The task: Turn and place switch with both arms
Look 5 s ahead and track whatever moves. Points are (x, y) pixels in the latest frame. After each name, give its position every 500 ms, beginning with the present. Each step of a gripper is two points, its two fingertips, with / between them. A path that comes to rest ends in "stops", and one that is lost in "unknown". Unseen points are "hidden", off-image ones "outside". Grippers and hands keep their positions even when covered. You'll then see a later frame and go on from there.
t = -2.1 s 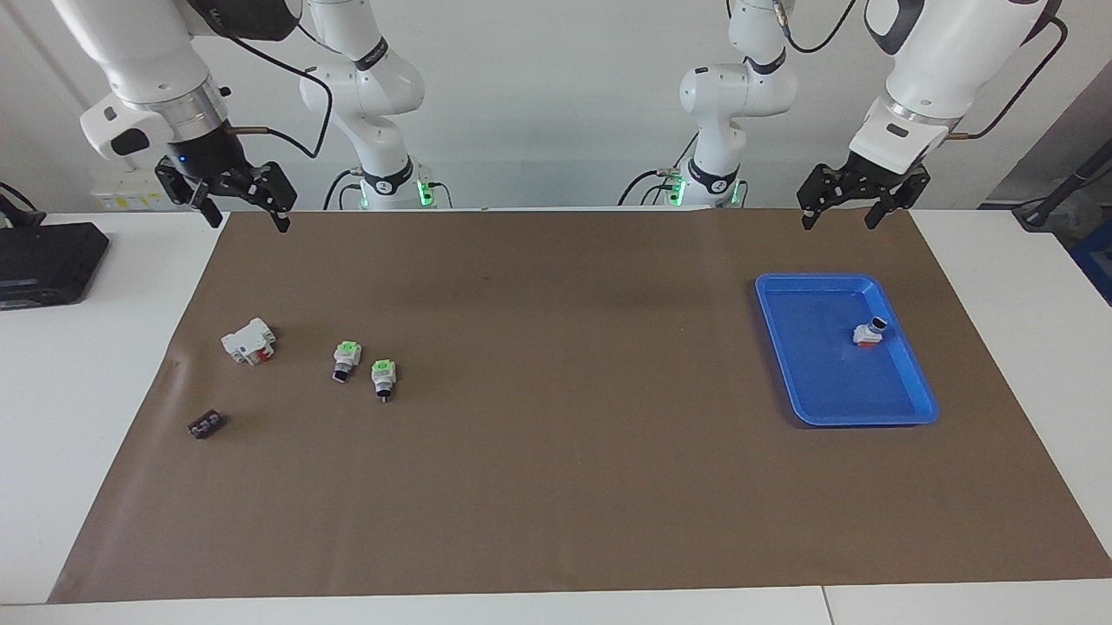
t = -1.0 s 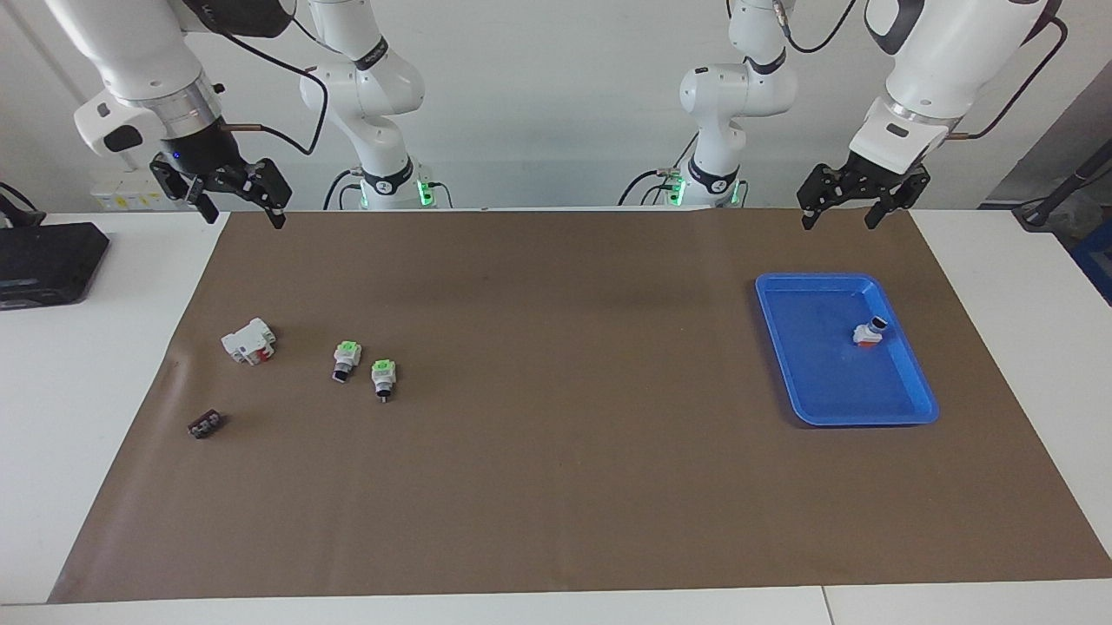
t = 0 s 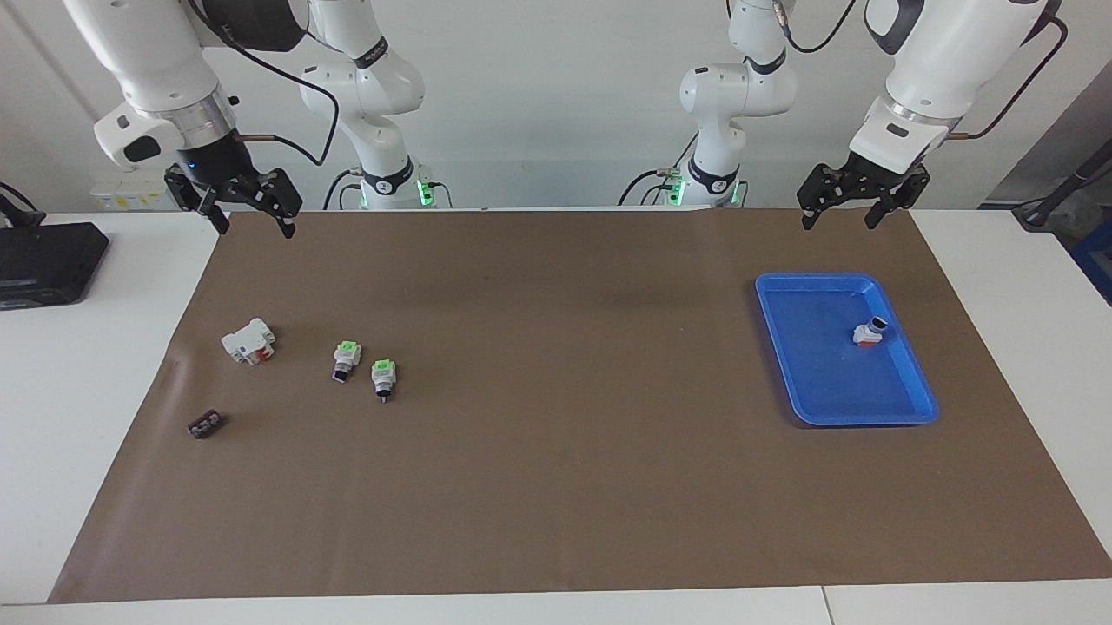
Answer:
green and white rotary switch: (346, 359) (346, 359) (346, 359) (345, 359) (343, 359) (341, 359) (350, 353) (361, 339) (443, 306) (529, 275) (617, 261)
robot's left gripper: (811, 224)/(870, 222) (811, 224)/(870, 222) (811, 224)/(870, 222) (811, 224)/(870, 222) (811, 224)/(870, 222) (811, 224)/(870, 222) (811, 224)/(870, 222) (811, 224)/(870, 222) (823, 224)/(882, 221) (816, 226)/(872, 225) (779, 224)/(822, 230)
robot's right gripper: (237, 250)/(298, 251) (293, 329)/(345, 325) (313, 358)/(362, 352) (318, 358)/(363, 352) (326, 360)/(362, 355) (332, 363)/(359, 360) (351, 365)/(371, 357) (352, 354)/(369, 339) (444, 318)/(454, 298) (573, 287)/(579, 269) (619, 281)/(625, 264)

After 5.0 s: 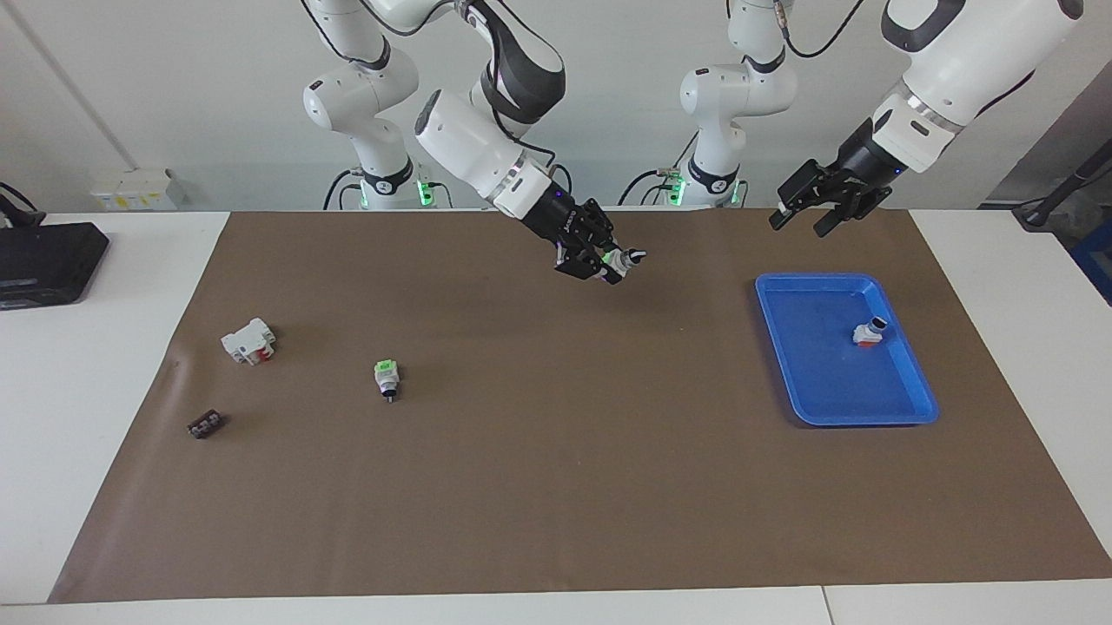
robot's left gripper: (777, 224)/(818, 230) (731, 229)/(754, 227) (701, 233)/(709, 220) (682, 239)/(682, 222) (684, 252)/(681, 234) (686, 263)/(679, 245) (686, 270)/(680, 252) (705, 251)/(696, 229) (708, 253)/(696, 231) (704, 267)/(680, 221) (686, 263)/(668, 225)

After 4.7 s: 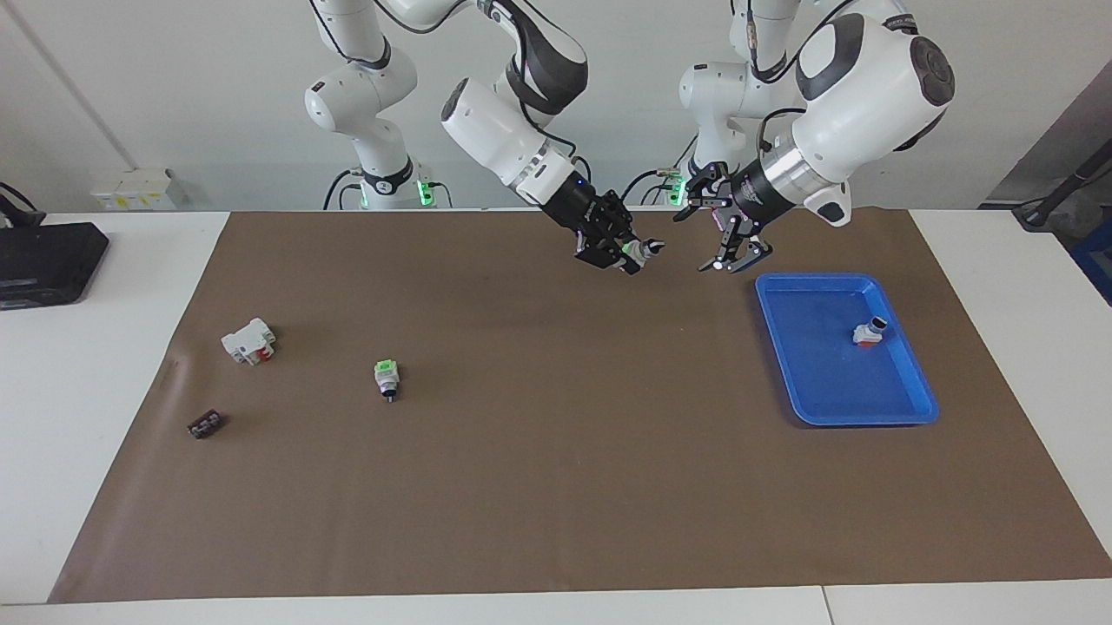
robot's left gripper: (696, 267)/(675, 224) (680, 263)/(664, 227) (668, 261)/(656, 234) (661, 253)/(655, 238) (661, 249)/(657, 238) stops

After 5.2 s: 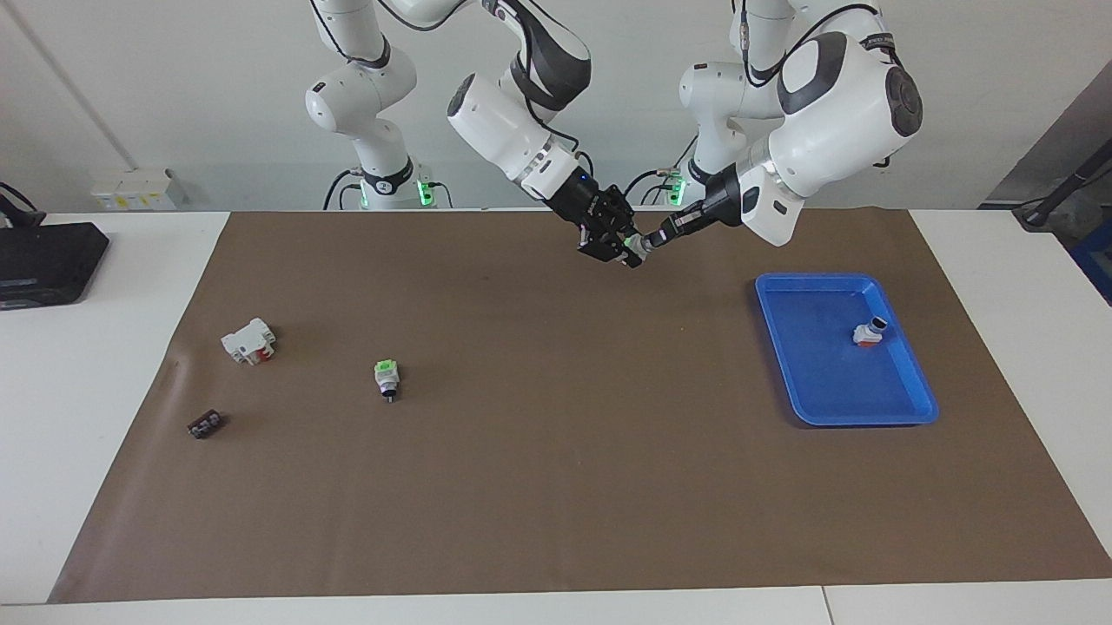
green and white rotary switch: (639, 245) (639, 245) (629, 233) (682, 263) (759, 313) (823, 339) (839, 345) (838, 346) (834, 337) stops
robot's left gripper: (656, 241)/(660, 240) (655, 241)/(659, 239) (645, 229)/(649, 228) (695, 254)/(698, 254) (775, 310)/(779, 309) (848, 328)/(852, 327) (852, 337)/(856, 336) (841, 338)/(845, 337) (849, 322)/(853, 321) stops
robot's right gripper: (640, 265)/(646, 248) (640, 264)/(647, 246) (631, 270)/(650, 229) (627, 274)/(647, 234) (575, 307)/(603, 267) (470, 358)/(505, 319) (375, 382)/(411, 347) (293, 377)/(341, 345) (266, 344)/(330, 324) (211, 266)/(282, 259) (187, 233)/(258, 229)

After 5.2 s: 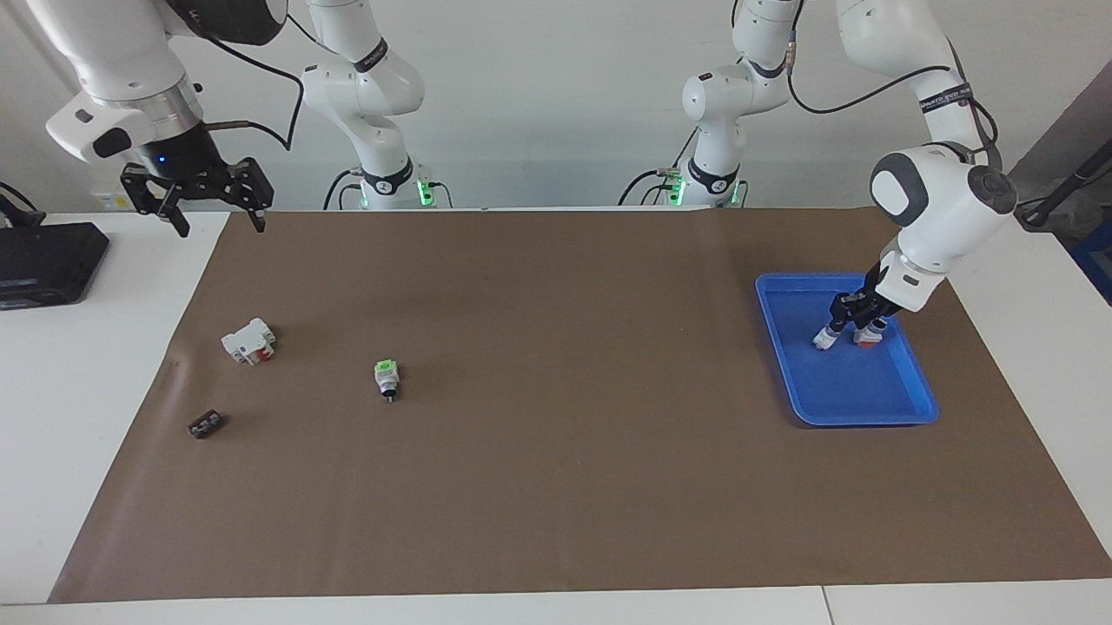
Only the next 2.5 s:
robot's left gripper: (840, 328)/(860, 325) (860, 326)/(897, 323) (857, 286)/(901, 286) (869, 231)/(928, 231) stops

